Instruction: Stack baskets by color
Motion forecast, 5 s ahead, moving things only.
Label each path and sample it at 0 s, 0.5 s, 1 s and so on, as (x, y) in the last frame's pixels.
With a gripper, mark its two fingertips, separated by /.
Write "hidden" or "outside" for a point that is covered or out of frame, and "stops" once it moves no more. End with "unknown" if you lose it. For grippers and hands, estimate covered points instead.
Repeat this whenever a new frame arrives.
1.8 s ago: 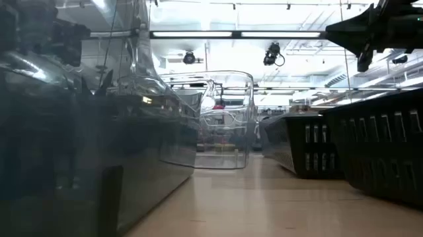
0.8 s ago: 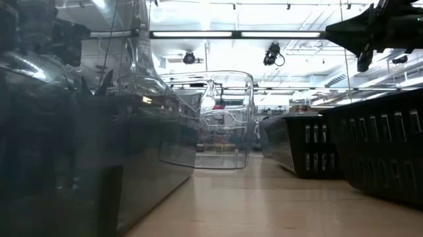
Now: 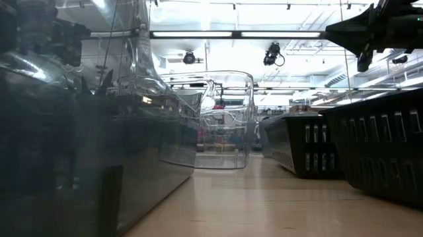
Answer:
robot's left gripper: (88, 27)/(86, 26) (88, 27)/(86, 25) (89, 15)/(86, 12) (92, 2)/outside (96, 55)/(93, 50) (59, 69)/(53, 64) (46, 77)/(29, 69) (8, 85)/outside (6, 91)/outside outside outside

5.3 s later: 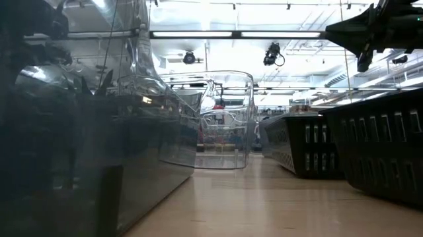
smoky gray plastic bin: (89, 125) (89, 125) (89, 125) (89, 125) (94, 125) (94, 125) (94, 125) (92, 120) (86, 118) (80, 126) (75, 122)
smoky gray plastic bin: (30, 132) (30, 132) (30, 132) (34, 129) (34, 85) (47, 29) (79, 23) (87, 41) (83, 56) (83, 82) (77, 99)
robot's left gripper: outside (21, 96)/(1, 93) (35, 113)/(17, 114) (11, 127)/(5, 127) outside (4, 5)/(4, 5) (92, 20)/(92, 20) (85, 54)/(85, 53) (97, 45)/(96, 45) (86, 63)/(84, 62) (88, 72)/(73, 60)

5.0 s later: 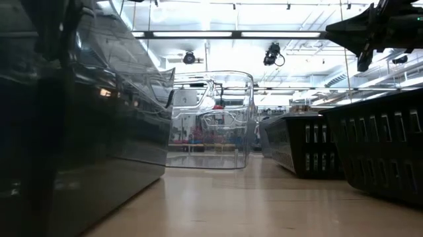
smoky gray plastic bin: (75, 122) (75, 122) (62, 117) (48, 112) (42, 108) stops
smoky gray plastic bin: (77, 99) (77, 99) (63, 97) (49, 95) (42, 92) stops
robot's left gripper: (88, 72)/(73, 60) (86, 92)/(77, 85) (57, 118)/(49, 117) (6, 107)/outside (7, 89)/outside (68, 70)/(60, 66) (160, 64)/(158, 59) (203, 47)/(202, 43) (212, 32)/(210, 27) (248, 16)/(251, 9) (261, 29)/(265, 22)
robot's right gripper: (325, 29)/(324, 36) (325, 29)/(324, 36) (325, 29)/(324, 35) (325, 29)/(324, 35) (325, 29)/(324, 35) (325, 29)/(324, 35) (325, 29)/(324, 35) (325, 29)/(324, 35) (326, 25)/(325, 31) (335, 9)/(333, 15) (348, 19)/(343, 27)

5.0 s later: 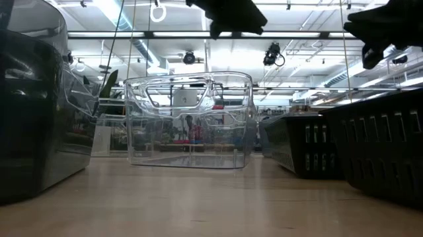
robot's left gripper: (261, 29)/(265, 22) (273, 44)/(276, 37) (301, 57)/(305, 51) (287, 66)/(290, 62) (275, 76)/(280, 71) (295, 52)/(300, 47) (297, 62)/(300, 57) (310, 77)/(316, 73) (315, 93)/(323, 91) (307, 108)/(314, 108) (303, 101)/(306, 102)
robot's right gripper: (348, 19)/(343, 27) (380, 8)/(370, 18) (378, 4)/(368, 15) (378, 4)/(368, 15) (378, 1)/(368, 12) stops

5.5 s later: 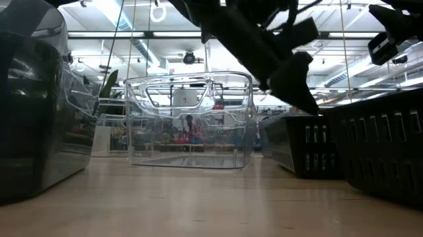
smoky gray plastic bin: (42, 108) (42, 108) (42, 108) (42, 108) (42, 108) (42, 108) (42, 108) (42, 108) (41, 108) (36, 110) (33, 111)
smoky gray plastic bin: (42, 92) (42, 92) (42, 92) (42, 92) (42, 92) (42, 92) (42, 92) (42, 92) (41, 92) (37, 93) (34, 93)
smoky gray plastic bin: (301, 136) (297, 136) (304, 116) (282, 67) (207, 31) (118, 24) (48, 33) (44, 57) (44, 64) (38, 74) (34, 80)
robot's left gripper: (309, 109)/(315, 111) (297, 121)/(299, 122) (300, 112)/(300, 112) (279, 55)/(279, 55) outside outside outside outside outside outside outside

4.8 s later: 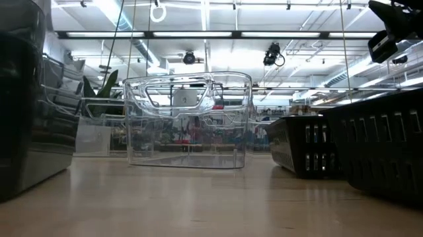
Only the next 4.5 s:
clear plastic bin: (189, 121) (189, 121) (189, 121) (189, 121) (189, 121) (189, 121) (194, 122) (193, 113) (188, 50) (149, 30)
robot's left gripper: outside outside outside (147, 59)/(139, 59) (192, 70)/(187, 64) (173, 111)/(168, 111) (175, 117)/(173, 116) (179, 105)/(178, 105) (176, 30)/(176, 30) outside

